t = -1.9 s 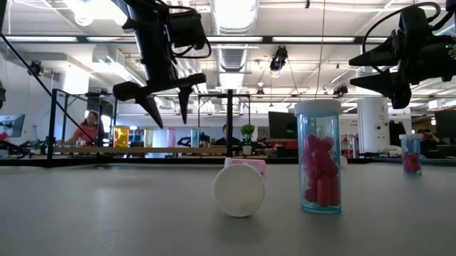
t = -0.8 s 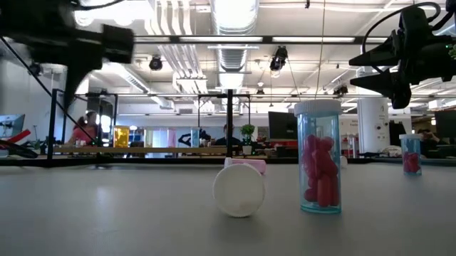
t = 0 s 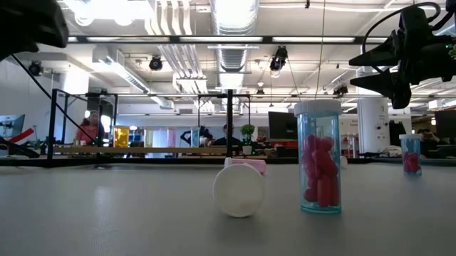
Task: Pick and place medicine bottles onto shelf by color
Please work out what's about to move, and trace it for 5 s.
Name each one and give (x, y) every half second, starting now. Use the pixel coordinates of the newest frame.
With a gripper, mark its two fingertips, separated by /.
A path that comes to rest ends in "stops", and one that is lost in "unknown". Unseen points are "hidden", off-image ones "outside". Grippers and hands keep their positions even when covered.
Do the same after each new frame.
amber medicine bottle: hidden hidden hidden hidden (33, 120) (71, 123) (104, 127) (106, 131) (109, 133) stops
robot's left gripper: outside outside outside outside outside/(31, 112) (75, 111)/(99, 112) (97, 121)/(116, 122) (97, 124)/(114, 125) (101, 129)/(116, 131) stops

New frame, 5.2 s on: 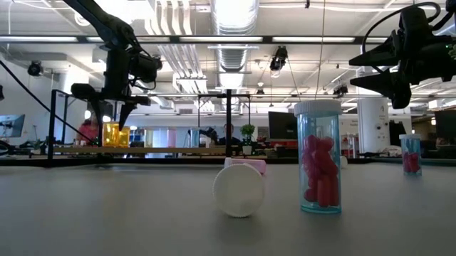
robot's left gripper: (102, 128)/(117, 130) (103, 128)/(119, 131) (101, 128)/(122, 131) (107, 122)/(130, 123) (108, 119)/(132, 120) (116, 114)/(141, 113) (120, 117)/(150, 117) (124, 140)/(166, 135) (152, 153)/(207, 142) (183, 166)/(257, 148) (176, 171)/(262, 152)

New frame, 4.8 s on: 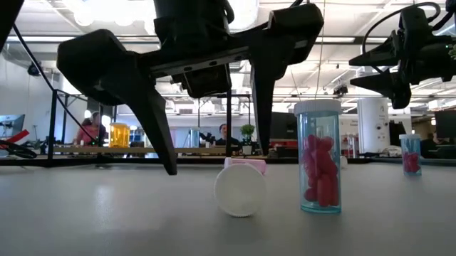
pale yellow bottle with white cap: (239, 188) (239, 188) (231, 189) (204, 182) (169, 165) (135, 148) (134, 154) (129, 162) (128, 164) stops
robot's left gripper: (177, 170)/(261, 150) (172, 179)/(252, 162) (186, 195)/(238, 185) (181, 195)/(213, 190) (139, 177)/(166, 177) (132, 144)/(148, 146) (125, 156)/(138, 156) (115, 165)/(126, 164) (116, 165)/(126, 163) (109, 164)/(131, 161) (124, 144)/(151, 142)

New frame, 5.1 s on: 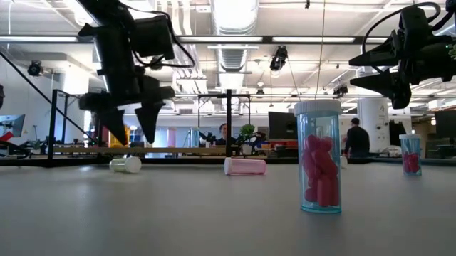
pale yellow bottle with white cap: (125, 165) (115, 165) (114, 165) (113, 165) (112, 165) (112, 165) (112, 165) (112, 165) (119, 160) (143, 147) (159, 136)
robot's left gripper: (130, 143)/(152, 142) (141, 155)/(128, 162) (140, 144)/(116, 148) (133, 154)/(101, 155) (136, 163)/(105, 165) (132, 166)/(98, 169) (127, 171)/(100, 174) (124, 171)/(108, 173) (133, 166)/(124, 167) (155, 154)/(149, 155) (188, 124)/(192, 125)

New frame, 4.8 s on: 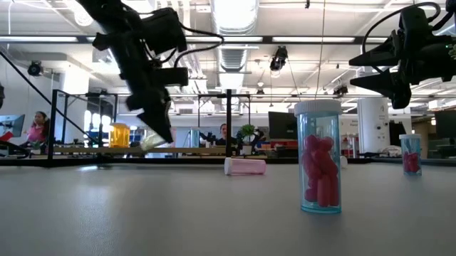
pale yellow bottle with white cap: (157, 139) (163, 132) (168, 125) (160, 127) (151, 130) (144, 132) (144, 133) (148, 134) (150, 134) (157, 131) (164, 129)
robot's left gripper: (175, 138)/(174, 140) (186, 115)/(193, 115) (172, 117)/(180, 117) (161, 120)/(169, 118) (150, 124)/(158, 122) (142, 123)/(150, 122) (145, 123)/(153, 122) (152, 125)/(160, 124) (152, 124)/(160, 123) (157, 123)/(165, 122) (166, 114)/(174, 112)

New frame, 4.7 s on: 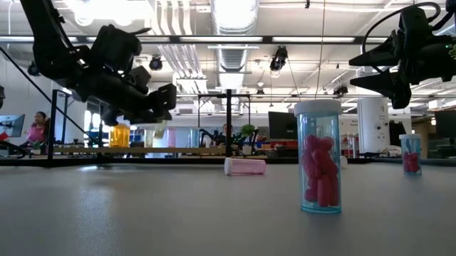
pale yellow bottle with white cap: (161, 128) (165, 130) (170, 132) (170, 134) (170, 136) (171, 136) (171, 135) (171, 134) (162, 135) (148, 135) (145, 135)
robot's left gripper: (163, 119)/(170, 117) (166, 119)/(173, 117) (172, 125)/(179, 124) (172, 127)/(179, 126) (172, 128)/(180, 127) (173, 128)/(180, 127) (173, 127)/(181, 126) (174, 126)/(181, 125) (162, 125)/(170, 124) (147, 126)/(156, 126) (142, 127)/(151, 126)

